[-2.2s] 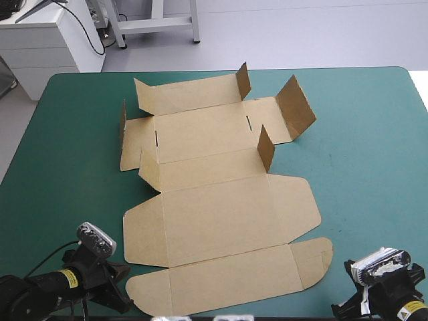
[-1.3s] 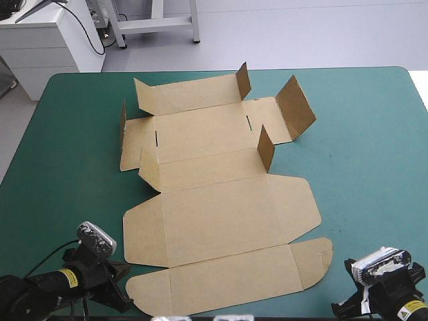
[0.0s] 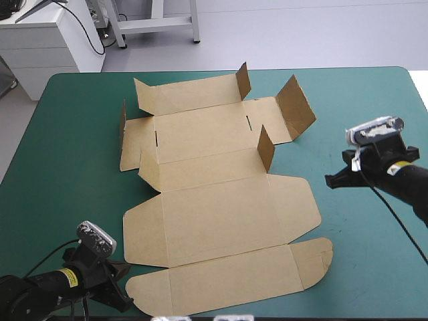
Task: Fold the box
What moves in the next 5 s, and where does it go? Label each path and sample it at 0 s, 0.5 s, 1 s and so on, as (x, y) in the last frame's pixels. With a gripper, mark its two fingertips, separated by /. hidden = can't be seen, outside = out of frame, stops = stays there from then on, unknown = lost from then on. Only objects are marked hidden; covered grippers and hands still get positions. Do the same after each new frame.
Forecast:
brown cardboard box blank: (220, 192) (220, 192) (220, 192) (220, 192) (220, 192) (221, 191) (223, 190) (231, 186) (237, 186) (232, 192) (222, 197)
right gripper: (326, 179)/(344, 154) (312, 118)/(329, 103) (301, 97)/(317, 90) (296, 98)/(309, 103) (291, 105)/(302, 111) (287, 107)/(298, 112) (284, 109)/(292, 112) (282, 97)/(286, 97) (263, 84)/(266, 82) (232, 87)/(234, 84) (213, 95)/(215, 93)

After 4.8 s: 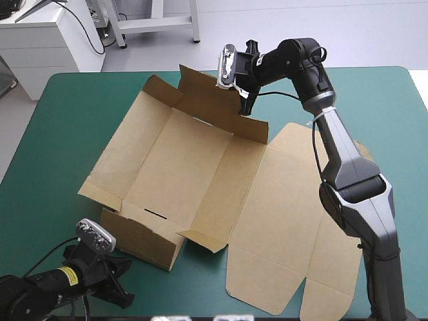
brown cardboard box blank: (228, 193) (215, 202) (224, 207) (233, 212) (233, 209) (232, 205) stops
left gripper: (130, 261)/(133, 297) (131, 259)/(134, 295) (131, 258)/(134, 295) (132, 258)/(134, 294) (132, 258)/(134, 294) (132, 258)/(134, 294) (132, 256)/(135, 293) (132, 253)/(135, 290) (132, 252)/(135, 289) (132, 249)/(135, 287) (131, 243)/(134, 281)
right gripper: (225, 88)/(227, 86) (198, 103)/(200, 101) (191, 117)/(191, 114) (183, 131)/(183, 128) (182, 131)/(181, 122) (180, 132)/(178, 116) (186, 133)/(184, 109) (212, 116)/(219, 85) (251, 93)/(270, 64) (290, 123)/(313, 96) (316, 176)/(340, 150)

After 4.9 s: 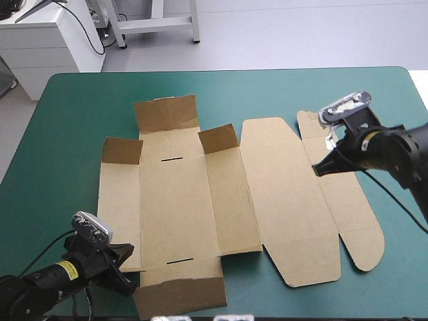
left gripper: (132, 247)/(135, 286) (128, 228)/(131, 266) (123, 212)/(125, 249) (111, 211)/(108, 241) (99, 210)/(92, 232) (100, 212)/(88, 229) (117, 220)/(103, 233) (135, 227)/(118, 237) (132, 226)/(123, 232) (131, 233)/(126, 237) (128, 226)/(126, 229)
right gripper: (314, 169)/(338, 142) (323, 199)/(347, 173) (331, 224)/(355, 199) (335, 223)/(360, 199) (339, 223)/(365, 199) stops

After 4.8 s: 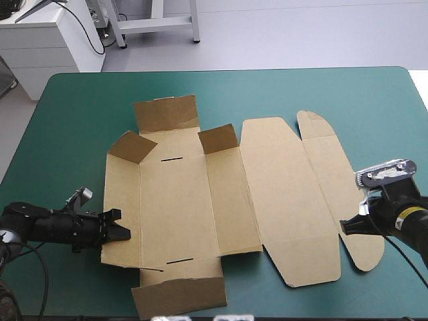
brown cardboard box blank: (233, 202) (228, 192) (226, 181) (244, 179) (265, 206) (249, 221) (239, 221) (235, 219) stops
left gripper: (130, 234)/(128, 237) (125, 214)/(123, 216) (122, 189)/(120, 192) (142, 146)/(141, 148) (185, 143)/(184, 145) (201, 130)/(201, 133) (198, 131)/(198, 134) (192, 137)/(193, 139) (189, 140)/(189, 143) stops
right gripper: (342, 224)/(368, 200) (341, 224)/(368, 200) (341, 224)/(368, 200) (342, 220)/(369, 196) (343, 218)/(370, 195) (344, 219)/(371, 196) (336, 198)/(363, 176) (326, 170)/(352, 149) (307, 123)/(335, 102) (279, 89)/(304, 73) (275, 86)/(293, 95)

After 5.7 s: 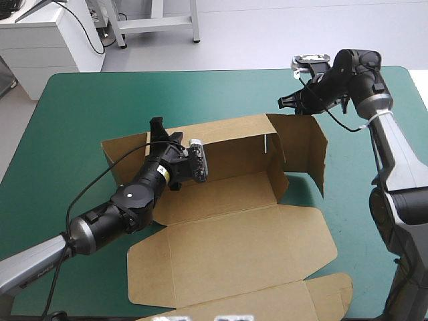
brown cardboard box blank: (229, 219) (227, 220) (226, 221) (224, 222) (218, 223) (212, 222) stops
left gripper: (184, 140)/(185, 142) (184, 140)/(185, 142) (184, 140)/(185, 142) (185, 140)/(185, 143) (183, 140)/(184, 143) (175, 139)/(176, 142) (174, 140)/(175, 143) (177, 145)/(177, 148) stops
right gripper: (279, 102)/(297, 111) (279, 124)/(296, 129) (280, 148)/(293, 147) (281, 174)/(285, 162) (277, 179)/(280, 175) (270, 181)/(273, 178) (257, 178)/(259, 175) (251, 179)/(253, 177) (253, 175)/(255, 172) (256, 170)/(258, 167) (257, 169)/(259, 167)

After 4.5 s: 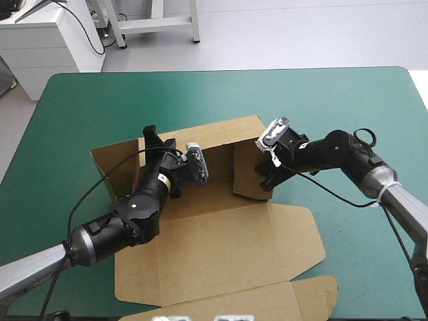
brown cardboard box blank: (212, 221) (212, 221) (212, 221) (210, 214) (210, 207) (213, 206) stops
left gripper: (177, 146)/(177, 149) (176, 146)/(177, 149) (176, 146)/(177, 149) (169, 137)/(170, 140) (168, 132)/(168, 135) (175, 133)/(176, 136) (180, 134)/(180, 136) stops
right gripper: (255, 170)/(257, 167) (257, 169)/(259, 167) (259, 169)/(261, 166) (260, 177)/(262, 174) (262, 175)/(264, 172) (269, 158)/(271, 141) (275, 148)/(279, 127) (278, 145)/(286, 132) (281, 141)/(292, 137) (280, 158)/(286, 148) (277, 159)/(280, 154)

